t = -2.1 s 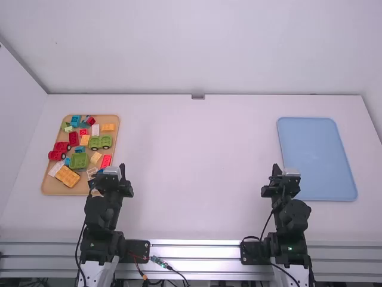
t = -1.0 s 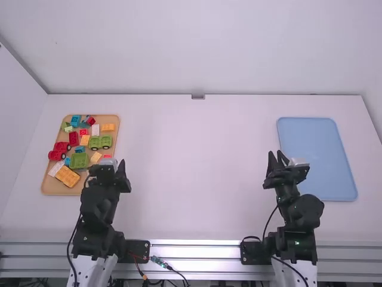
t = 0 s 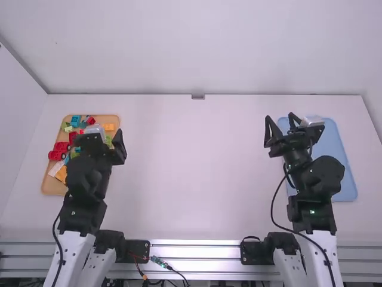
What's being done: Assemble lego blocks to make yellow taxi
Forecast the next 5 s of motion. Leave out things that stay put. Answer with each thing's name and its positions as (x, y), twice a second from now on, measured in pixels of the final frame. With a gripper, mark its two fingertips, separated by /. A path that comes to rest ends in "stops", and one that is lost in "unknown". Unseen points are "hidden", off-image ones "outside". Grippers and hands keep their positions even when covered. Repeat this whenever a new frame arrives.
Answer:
robot's left gripper: (102, 133)/(120, 131) (105, 126)/(130, 124) (109, 136)/(135, 131) (102, 145)/(127, 136) (75, 155)/(98, 139) (72, 152)/(94, 136) (64, 171)/(84, 152) (57, 179)/(76, 160) (58, 184)/(78, 166) (63, 188)/(82, 170) (58, 184)/(77, 166)
robot's right gripper: (267, 118)/(288, 114) (262, 111)/(288, 110) (254, 119)/(280, 117) (242, 121)/(267, 116) (232, 125)/(256, 116) (233, 124)/(257, 114) (232, 121)/(257, 112) stops

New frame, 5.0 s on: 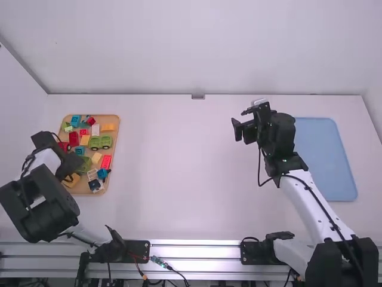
yellow wheeled car base: (67, 176) (67, 176) (67, 177) (67, 177) (66, 179) (65, 181) stops
green tipper bucket piece: (82, 164) (82, 164) (82, 165) (83, 166) (83, 168) (82, 170) (80, 171) stops
robot's left gripper: (58, 184)/(77, 166) (57, 194)/(76, 175) (63, 187)/(82, 170) (61, 187)/(81, 170) (55, 195)/(73, 175) (53, 195)/(71, 175) (54, 198)/(72, 178) (49, 201)/(67, 180) (46, 200)/(66, 179) (54, 194)/(75, 178) (52, 191)/(74, 175)

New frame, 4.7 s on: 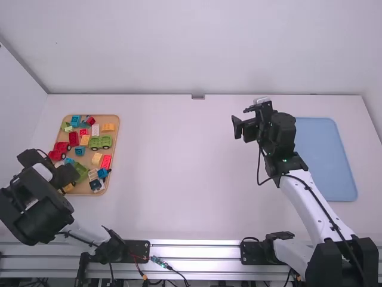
yellow wheeled car base: (63, 183) (63, 183) (63, 183) (63, 183) (62, 183) hidden hidden (62, 177) stops
green tipper bucket piece: (79, 172) (79, 172) (79, 172) (78, 172) (81, 170) (83, 167) (84, 165) stops
robot's left gripper: (53, 192)/(74, 176) (54, 193)/(76, 178) (44, 189)/(69, 176) (45, 190)/(66, 183) (50, 188)/(72, 180) (55, 187)/(77, 178) (55, 188)/(78, 179) (57, 187)/(81, 177) (62, 185)/(84, 176) (63, 186)/(82, 175) (66, 184)/(78, 177)

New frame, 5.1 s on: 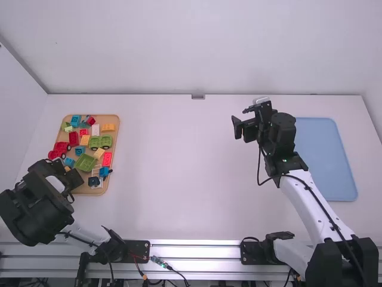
yellow wheeled car base: (62, 175) (62, 173) (78, 148) (140, 151) (175, 160) (186, 168) (190, 174) (192, 179) stops
robot's left gripper: (66, 184)/(78, 177) (66, 183)/(79, 176) (74, 158)/(88, 154) (139, 144)/(150, 154) (171, 156)/(175, 170) (181, 167)/(181, 180) (191, 168)/(189, 181) (190, 173)/(186, 194) (193, 165)/(190, 187) (181, 155)/(182, 178) (138, 115)/(158, 131)
robot's right gripper: (232, 117)/(258, 108) (232, 117)/(258, 108) (232, 117)/(258, 108) (232, 119)/(257, 109) (240, 123)/(265, 116) (242, 126)/(267, 119) (240, 129)/(265, 121) (240, 129)/(265, 121) (240, 128)/(265, 121) (240, 128)/(265, 120) (236, 128)/(261, 119)

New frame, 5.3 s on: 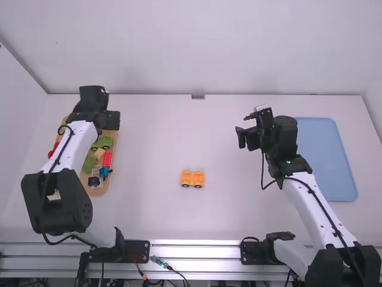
robot's left gripper: (90, 117)/(116, 119) (68, 127)/(95, 122) (81, 122)/(107, 123) (91, 122)/(113, 133) (75, 133)/(98, 141) (88, 139)/(107, 147) (89, 144)/(109, 152) (89, 148)/(108, 154) (90, 148)/(105, 152) stops
robot's right gripper: (236, 128)/(261, 119) (238, 125)/(263, 117) (250, 123)/(277, 117) (249, 124)/(276, 117) (249, 124)/(276, 117) (245, 124)/(271, 117) stops

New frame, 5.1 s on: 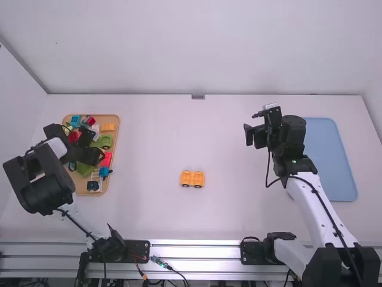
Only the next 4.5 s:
small yellow brick: (99, 154) (99, 154) (99, 154) (99, 154) (99, 154) (99, 154) (99, 154) (99, 154) (115, 145) (131, 137)
blue brick with black hook: (104, 172) (104, 172) (104, 172) (104, 172) (104, 172) (104, 172) (106, 173) (107, 173) (111, 175) (115, 176)
robot's left gripper: (90, 150)/(104, 155) (93, 153)/(105, 158) (91, 153)/(106, 158) (89, 149)/(103, 154) (89, 152)/(103, 157) (92, 153)/(103, 157) (94, 154)/(102, 157) (96, 156)/(101, 157) (93, 145)/(97, 146) (125, 137)/(128, 140)

